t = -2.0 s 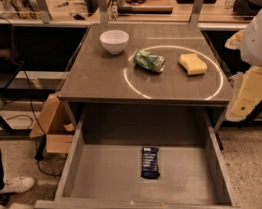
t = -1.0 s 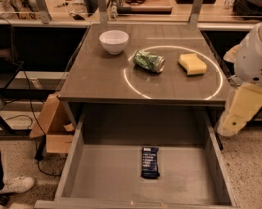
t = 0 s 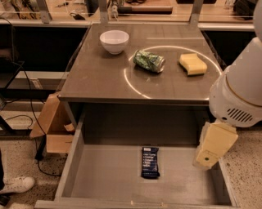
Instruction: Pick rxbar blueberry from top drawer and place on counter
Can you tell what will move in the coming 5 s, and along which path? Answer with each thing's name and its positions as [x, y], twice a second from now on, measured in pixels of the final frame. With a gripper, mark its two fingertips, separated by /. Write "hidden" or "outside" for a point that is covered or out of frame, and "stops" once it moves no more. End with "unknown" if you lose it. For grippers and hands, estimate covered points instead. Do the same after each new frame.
robot gripper with yellow fingers: [198, 167]/[216, 95] [189, 174]/[210, 104] [179, 181]/[205, 113] [167, 190]/[196, 125] [154, 203]/[187, 138] [147, 198]/[183, 140] [141, 193]/[180, 143] [137, 191]/[174, 144] [137, 191]/[175, 145] [142, 190]/[184, 151] [144, 187]/[189, 154]

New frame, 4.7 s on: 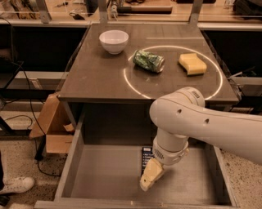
robot gripper with yellow fingers: [144, 189]/[187, 153] [144, 186]/[189, 155] [143, 184]/[190, 156] [142, 183]/[190, 156] [142, 182]/[190, 157] [142, 186]/[191, 161] [142, 191]/[191, 165] [141, 191]/[191, 168] [136, 184]/[190, 166] [129, 183]/[183, 169] [121, 181]/[176, 171]

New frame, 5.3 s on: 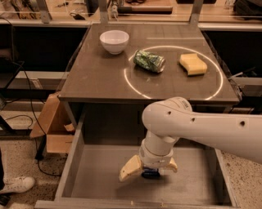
robot gripper with yellow fingers: [121, 180]/[176, 171] [118, 172]/[172, 167] [118, 167]/[171, 165] [119, 163]/[171, 164] [121, 158]/[171, 163] [122, 161]/[170, 166] [129, 164]/[169, 167] [136, 166]/[167, 167] [140, 165]/[166, 167] [143, 165]/[164, 167] [142, 165]/[162, 167]

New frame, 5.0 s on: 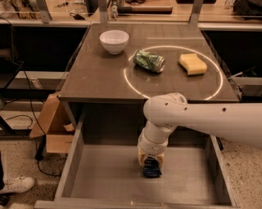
dark blue rxbar blueberry: [151, 162] [163, 156] [169, 149] [167, 143] [165, 135] [168, 133] [171, 120] [168, 104] [163, 98] [160, 87] [150, 81]
robot gripper with yellow fingers: [142, 165]/[162, 167] [153, 159]/[173, 162] [159, 152]/[180, 155] [157, 147]/[177, 149] [155, 140]/[176, 141] [158, 138]/[178, 139] [161, 126]/[182, 127] [158, 111]/[179, 111] [153, 105]/[174, 104] [150, 94]/[172, 93] [141, 88]/[162, 86]

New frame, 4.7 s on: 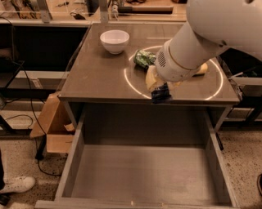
dark blue rxbar blueberry: [160, 84] [145, 80] [140, 79] [137, 76] [128, 71] [127, 71] [124, 71] [120, 74] [118, 79] stops
robot gripper with yellow fingers: [149, 90]/[171, 89] [137, 87]/[158, 84] [133, 86]/[154, 83] [129, 83]/[150, 80] [121, 79]/[141, 75] [120, 77]/[139, 74] [117, 78]/[136, 74] [114, 81]/[133, 76] [113, 87]/[131, 80] stops

